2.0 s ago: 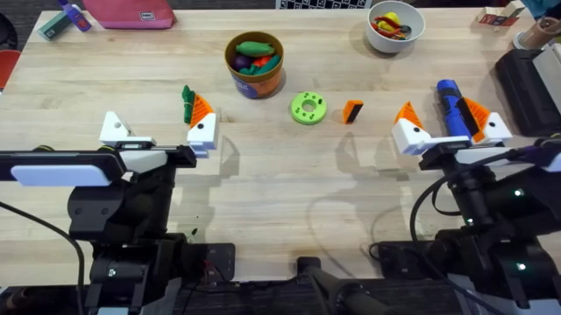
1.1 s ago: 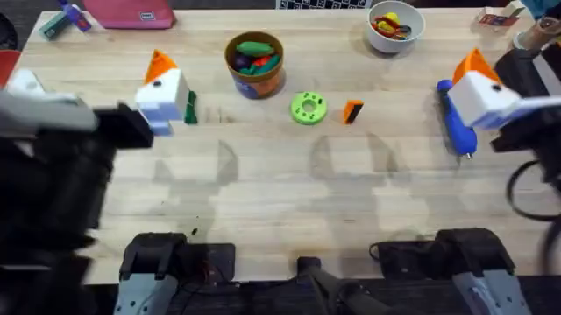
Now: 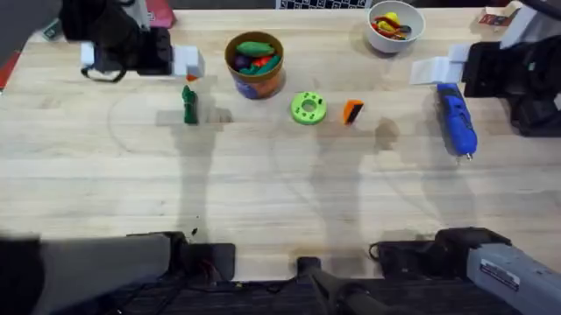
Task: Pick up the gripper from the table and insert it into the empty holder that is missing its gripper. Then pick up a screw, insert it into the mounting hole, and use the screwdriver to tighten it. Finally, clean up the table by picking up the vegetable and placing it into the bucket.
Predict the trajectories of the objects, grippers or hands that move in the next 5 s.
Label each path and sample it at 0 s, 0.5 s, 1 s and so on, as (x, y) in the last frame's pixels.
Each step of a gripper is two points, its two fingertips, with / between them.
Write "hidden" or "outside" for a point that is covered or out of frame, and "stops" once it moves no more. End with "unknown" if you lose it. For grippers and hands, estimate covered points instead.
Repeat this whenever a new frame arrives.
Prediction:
left gripper: (93, 70)/(190, 81) (144, 95)/(208, 103) (166, 103)/(185, 111) (166, 103)/(185, 111) (97, 65)/(172, 83) (55, 49)/(168, 68) (40, 59)/(161, 69) (4, 58)/(133, 68) (65, 74)/(189, 66) (140, 74)/(242, 99) (188, 88)/(277, 147)

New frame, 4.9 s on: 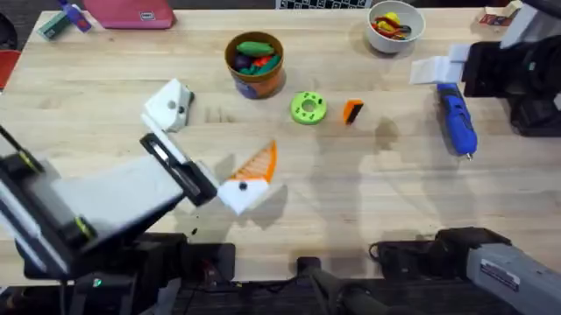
orange gripper finger with black pad: (352, 111) (352, 111) (352, 111) (352, 111) (352, 111) (352, 111) (352, 111) (352, 111) (351, 112) (355, 91) (323, 73)
left gripper: (180, 81)/(274, 140) (220, 115)/(286, 175) (237, 130)/(291, 193) stops
right gripper: (419, 81)/(498, 79) (419, 81)/(498, 79) (419, 81)/(498, 79) (419, 81)/(498, 79) (419, 81)/(498, 79) (413, 85)/(491, 83) (366, 96)/(433, 92) (337, 106)/(380, 103) (347, 110)/(359, 111) (352, 91)/(361, 93) (326, 69)/(328, 78)

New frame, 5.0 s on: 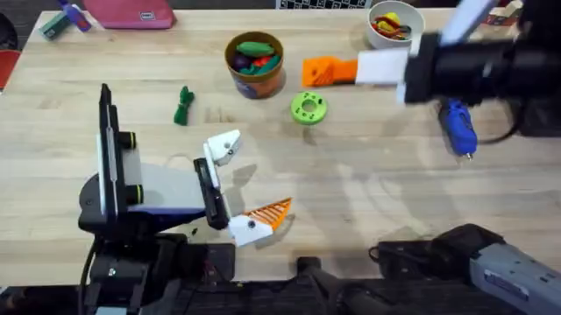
orange gripper finger with black pad: (323, 73) (297, 124) (290, 146) (276, 147) (269, 153) (258, 153) (254, 151) (251, 144) (244, 146) (240, 147) (239, 147)
right gripper: (326, 69)/(328, 78) (308, 121)/(309, 128) (299, 141)/(302, 147) (286, 140)/(289, 146) (278, 144)/(282, 151) (267, 145)/(271, 152) (264, 142)/(267, 150) (259, 137)/(263, 144) (251, 139)/(254, 147) (245, 140)/(248, 148) (243, 139)/(248, 148)

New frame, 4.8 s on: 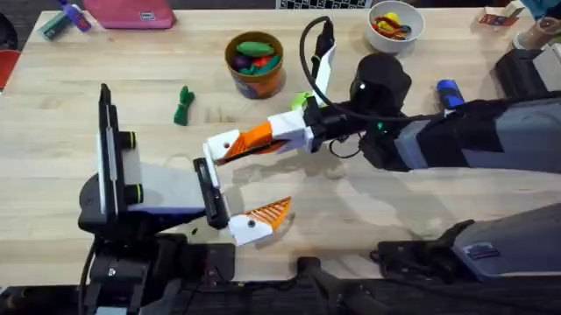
left gripper: (238, 130)/(291, 196) (238, 130)/(292, 197) (261, 142)/(292, 199) (272, 148)/(292, 199) stops
right gripper: (244, 140)/(247, 148) (241, 138)/(249, 149) (242, 131)/(257, 145) (276, 119)/(299, 133) (317, 104)/(349, 108) (318, 100)/(353, 89) (306, 107)/(332, 95) (305, 109)/(325, 100) (307, 109)/(321, 103) (311, 106)/(319, 103) (316, 101)/(322, 100)

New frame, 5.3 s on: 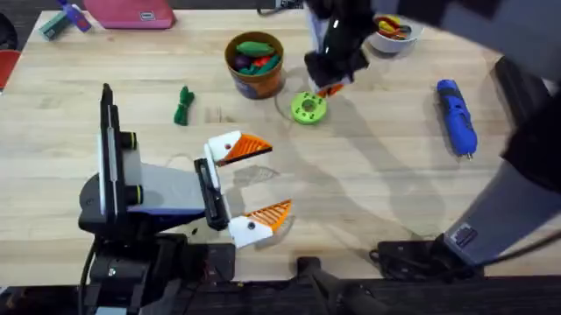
right gripper: (319, 95)/(325, 94) (308, 64)/(314, 63) (261, 101)/(266, 100) (239, 126)/(244, 124) (235, 137)/(241, 136) (231, 143)/(237, 142) (231, 144)/(236, 143) (231, 145)/(236, 143) (229, 146)/(234, 144) stops

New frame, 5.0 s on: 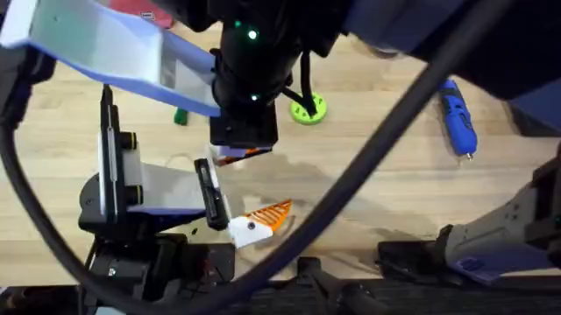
right gripper: (227, 148)/(232, 146) (227, 147)/(232, 145) (228, 148)/(233, 146) (226, 147)/(231, 145) (226, 149)/(231, 145) (226, 153)/(232, 144) (226, 171)/(237, 140) (285, 150)/(312, 128) (344, 128)/(387, 116) (391, 110)/(447, 107) (391, 110)/(447, 107)

